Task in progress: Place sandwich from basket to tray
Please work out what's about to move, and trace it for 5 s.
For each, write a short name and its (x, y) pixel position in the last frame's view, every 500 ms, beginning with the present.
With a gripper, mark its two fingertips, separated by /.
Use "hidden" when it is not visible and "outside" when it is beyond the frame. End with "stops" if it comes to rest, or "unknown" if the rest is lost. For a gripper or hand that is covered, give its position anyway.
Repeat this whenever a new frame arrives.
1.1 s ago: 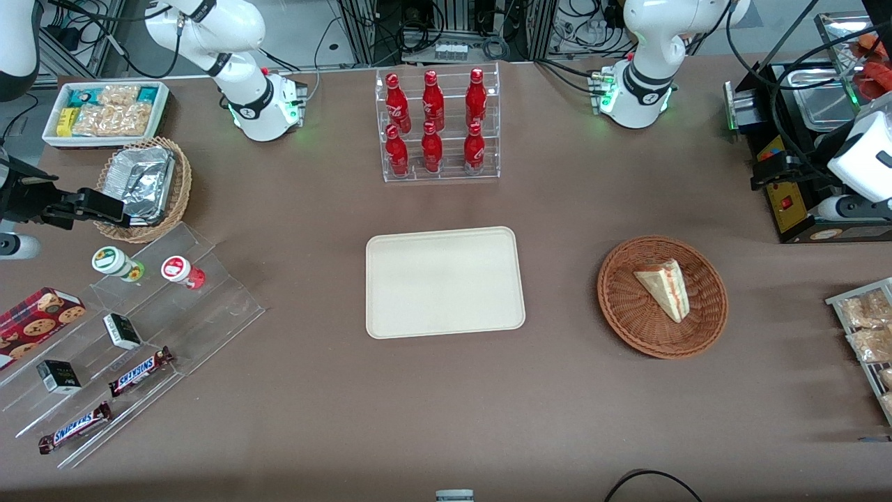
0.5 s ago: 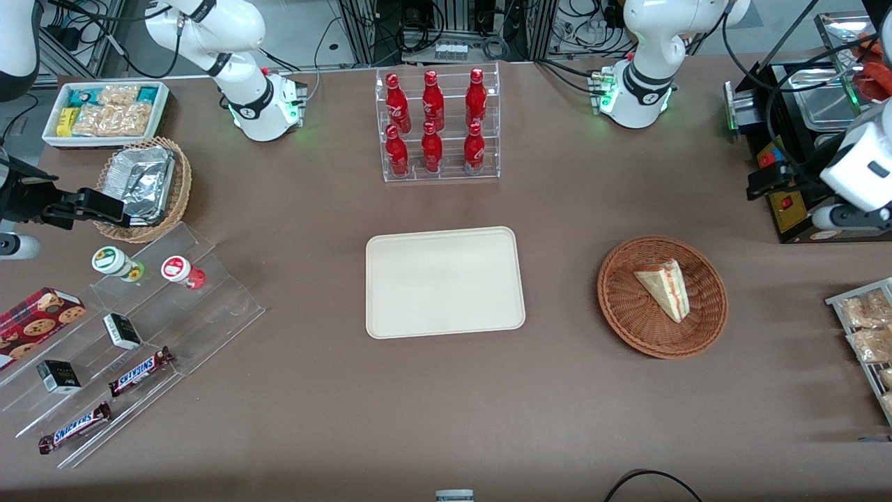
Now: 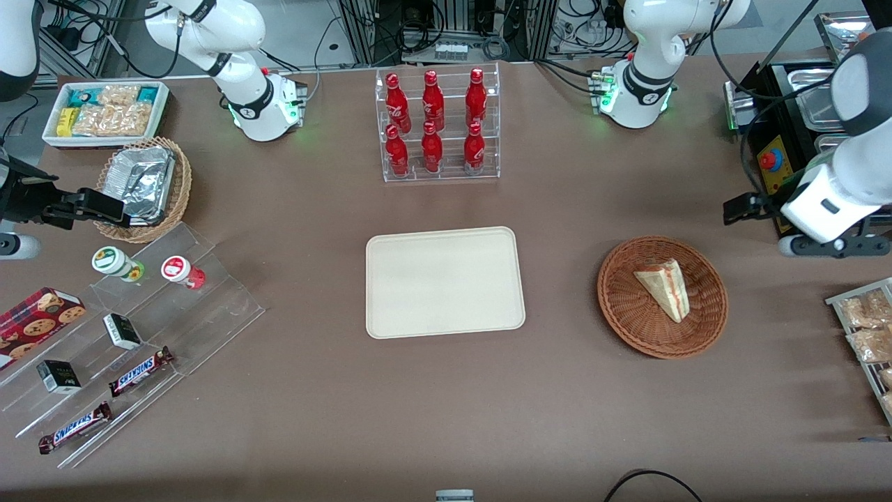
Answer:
triangular sandwich: (665, 287) (665, 287) (665, 287) (665, 287) (665, 287) (665, 287) (665, 287) (669, 284) (648, 286) (581, 291) (512, 295)
gripper: (727, 220)/(779, 220) (701, 252)/(747, 251) (683, 272)/(723, 262) (669, 287)/(701, 266) (654, 291)/(686, 270) (652, 289)/(682, 268) (649, 289)/(674, 272) (663, 277)/(672, 271) (646, 278)/(656, 273) (579, 278)/(586, 276) (513, 283)/(520, 282)

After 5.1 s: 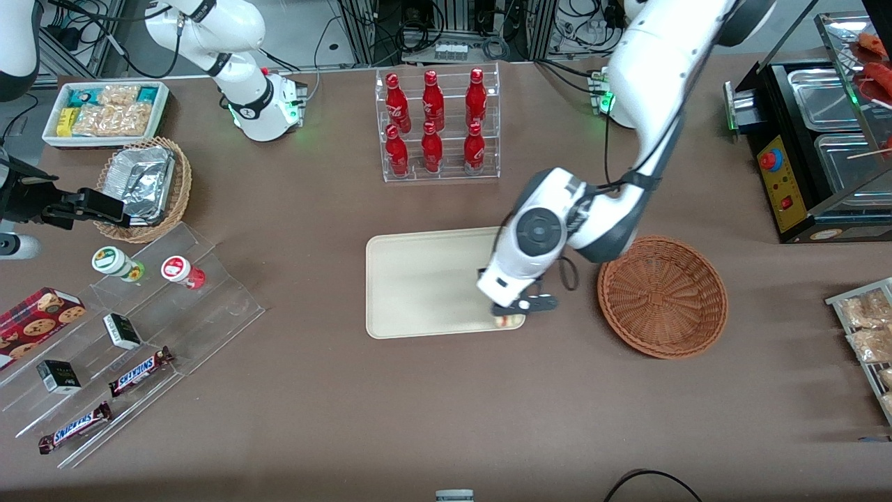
triangular sandwich: (498, 296) (475, 287) (453, 278) (453, 277) (454, 276) hidden hidden hidden (454, 276) stops
gripper: (500, 281)/(507, 281) (464, 271)/(470, 270) (451, 261)/(457, 260) (454, 263)/(460, 262) (448, 265)/(467, 262) (436, 267)/(472, 262) (450, 278)/(491, 270) (505, 288)/(550, 281) (601, 292)/(649, 286) (663, 273)/(711, 269) (698, 233)/(749, 229)

